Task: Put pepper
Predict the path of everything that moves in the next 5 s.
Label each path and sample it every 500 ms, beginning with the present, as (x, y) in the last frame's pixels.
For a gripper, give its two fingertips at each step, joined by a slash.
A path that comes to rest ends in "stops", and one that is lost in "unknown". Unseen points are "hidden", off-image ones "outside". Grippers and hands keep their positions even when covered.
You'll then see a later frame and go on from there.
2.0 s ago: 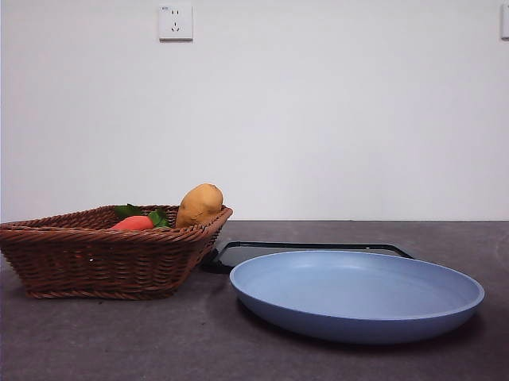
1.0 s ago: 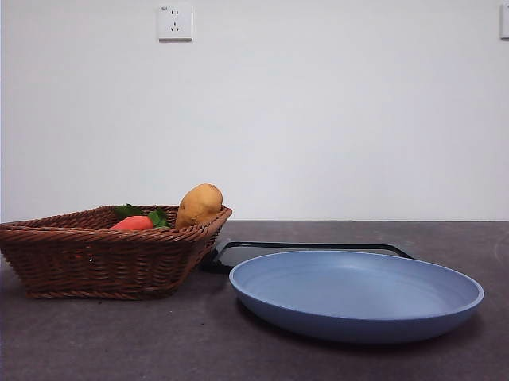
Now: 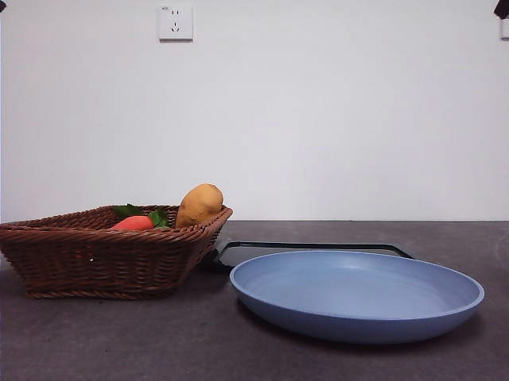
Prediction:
blue plate: (357, 296) (357, 296) (357, 296) (352, 298) (361, 197) (366, 123) (367, 117) (375, 118) (355, 185) (339, 208) (341, 211)
green pepper: hidden hidden hidden hidden hidden hidden hidden (137, 227) (183, 132) (296, 148) (314, 184)
left gripper: outside outside outside outside (107, 146)/(153, 138) (135, 206)/(178, 204) (143, 243)/(174, 240) (145, 227)/(167, 228) (205, 122)/(231, 123) (324, 140)/(352, 140) (335, 170)/(363, 170)
right gripper: outside (453, 140)/(496, 164) (422, 249)/(467, 266) (432, 285)/(443, 288) (442, 185)/(452, 188) (450, 115)/(460, 119) (452, 110)/(461, 114) (460, 111)/(469, 115) (438, 178)/(446, 181) (424, 204)/(432, 206) (427, 206)/(435, 208)

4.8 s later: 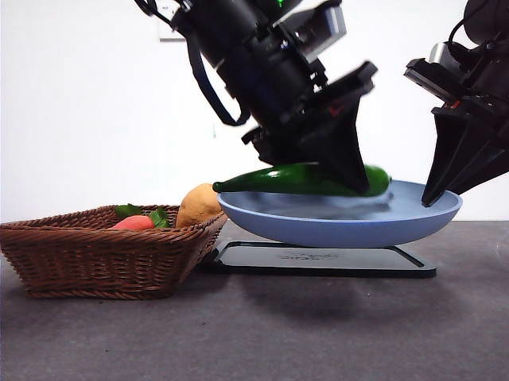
blue plate: (340, 212) (343, 210) (339, 193) (327, 197) (323, 243) stops
green pepper: (306, 180) (327, 191) (341, 185) (340, 194) (334, 240) stops
left gripper: (337, 189)/(365, 192) (330, 138)/(360, 133) (325, 106)/(357, 95) outside outside outside outside outside outside outside outside
right gripper: (425, 206)/(433, 208) (429, 206)/(437, 208) (418, 190)/(425, 193) (392, 194)/(398, 198) (387, 242)/(395, 245) (404, 158)/(426, 167) outside outside outside outside outside

